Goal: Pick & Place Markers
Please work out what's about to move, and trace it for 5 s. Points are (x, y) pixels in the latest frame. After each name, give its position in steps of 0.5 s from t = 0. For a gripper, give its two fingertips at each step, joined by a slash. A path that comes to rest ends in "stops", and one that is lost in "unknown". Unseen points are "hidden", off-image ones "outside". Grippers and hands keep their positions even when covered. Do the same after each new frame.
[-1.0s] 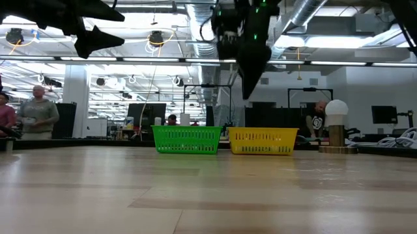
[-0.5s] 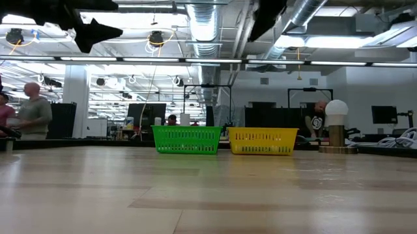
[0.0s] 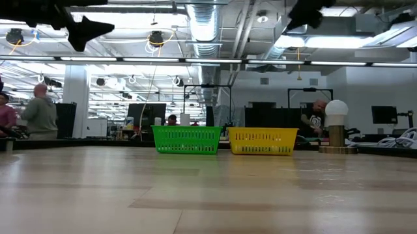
robot's left gripper: (117, 29)/(109, 5) (113, 20)/outside (113, 19)/outside (117, 22)/(108, 2) (119, 38)/(113, 20) (117, 43)/(106, 23) (113, 36)/(94, 14) stops
robot's right gripper: (287, 18)/(284, 28) (330, 7)/(327, 19) outside (349, 3)/(338, 18) (342, 20)/(332, 34) (351, 15)/(337, 30) (358, 13)/(342, 28) (361, 11)/(344, 26) (355, 19)/(340, 34) stops

